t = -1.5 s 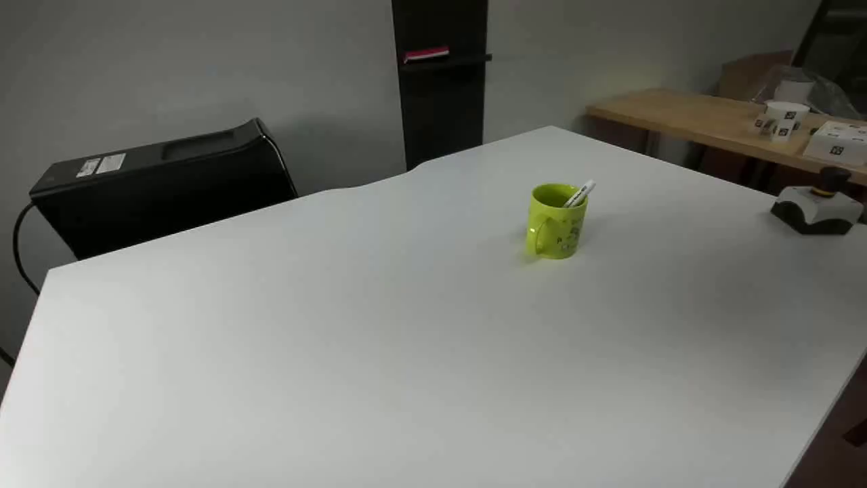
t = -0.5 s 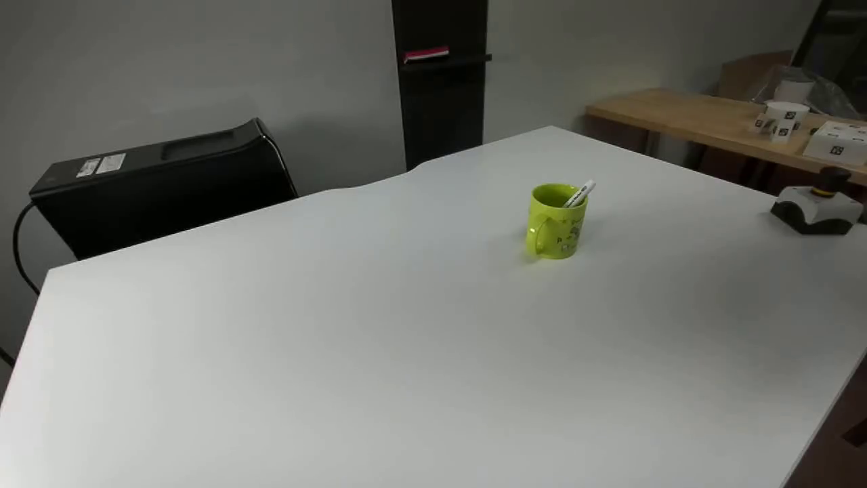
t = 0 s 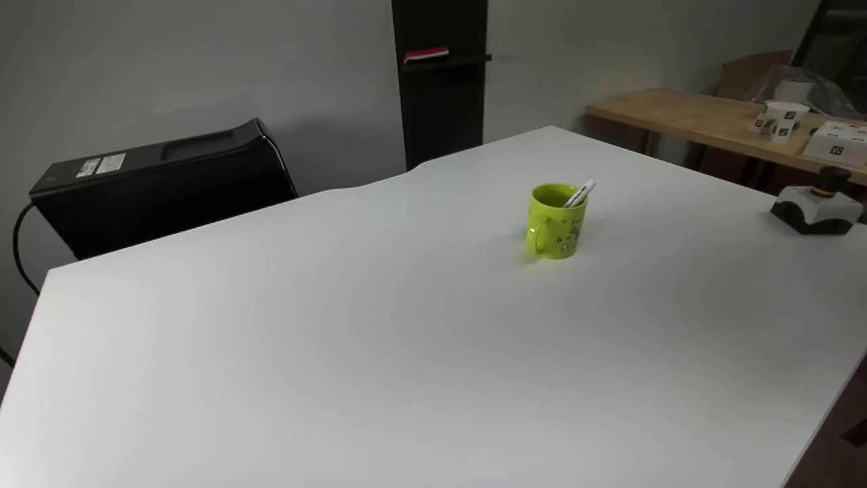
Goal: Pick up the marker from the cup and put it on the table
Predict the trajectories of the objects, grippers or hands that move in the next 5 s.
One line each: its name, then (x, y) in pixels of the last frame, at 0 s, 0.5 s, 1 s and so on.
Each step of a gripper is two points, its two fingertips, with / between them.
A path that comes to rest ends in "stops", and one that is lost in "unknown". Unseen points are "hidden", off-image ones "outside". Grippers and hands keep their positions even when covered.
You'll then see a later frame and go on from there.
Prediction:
gripper: outside outside (748, 32)/(721, 43) (727, 57)/(699, 72) (727, 57)/(699, 71) (710, 74)/(679, 90) (674, 91)/(641, 106) (637, 129)/(604, 147) (612, 156)/(581, 175) stops

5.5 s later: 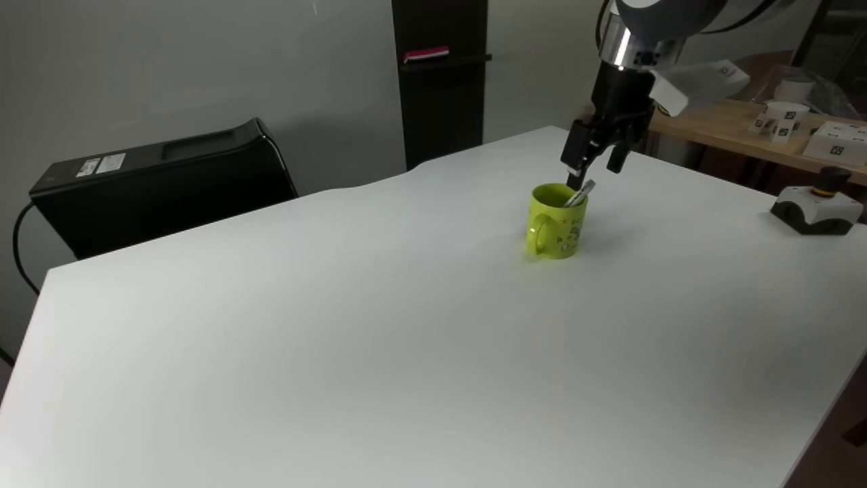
gripper: (612, 171)/(575, 188) (604, 182)/(565, 197) (598, 181)/(558, 195) (600, 181)/(559, 195) (600, 186)/(560, 199) (599, 186)/(559, 199) (599, 186)/(558, 199) (599, 185)/(558, 198) (588, 193)/(567, 200) (584, 191)/(573, 195) (583, 191)/(574, 195)

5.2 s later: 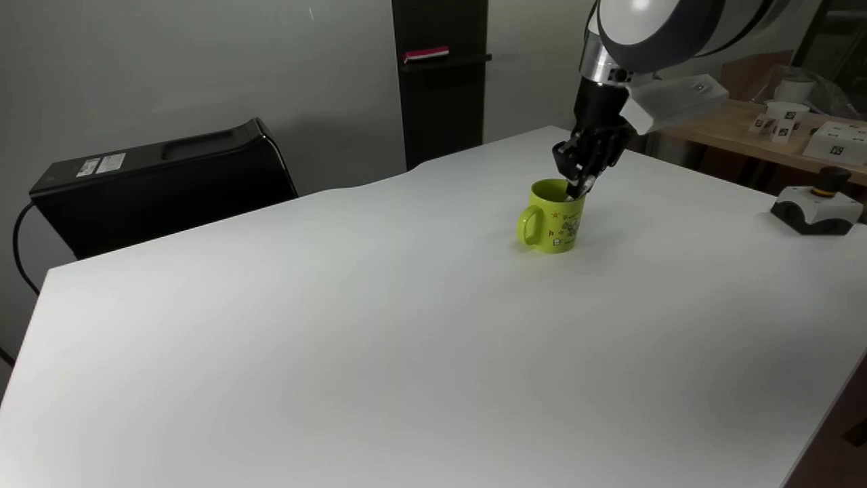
white marker with blue cap: (568, 202) (564, 188) (558, 168) (549, 140) (531, 130) (490, 164) (481, 196) (480, 227) (478, 257) (473, 269) (468, 278)
gripper: (583, 191)/(574, 195) (578, 180)/(569, 185) (563, 148)/(554, 152) (553, 112)/(544, 116) (534, 103)/(525, 107) (489, 135)/(480, 141) (462, 185)/(453, 191) (468, 224)/(460, 231) (472, 233)/(465, 239) (473, 244)/(466, 250) (470, 244)/(462, 250)

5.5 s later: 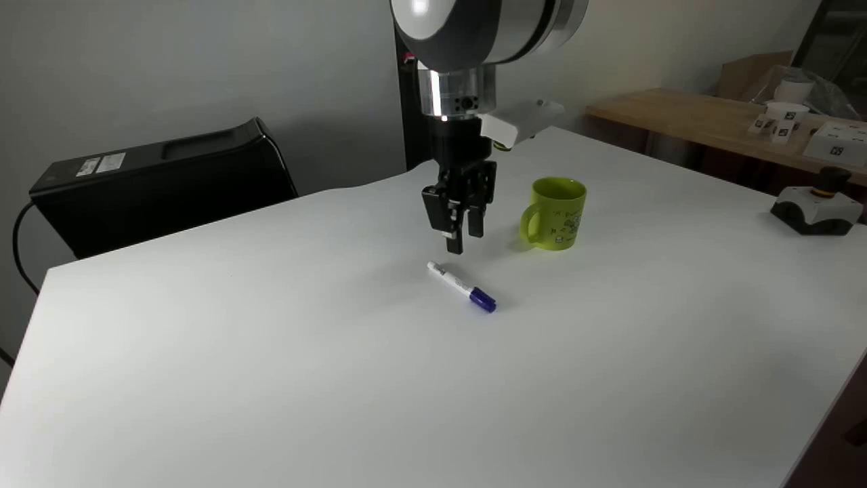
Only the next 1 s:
gripper: (476, 237)/(457, 253) (470, 193)/(439, 219) (484, 151)/(452, 175)

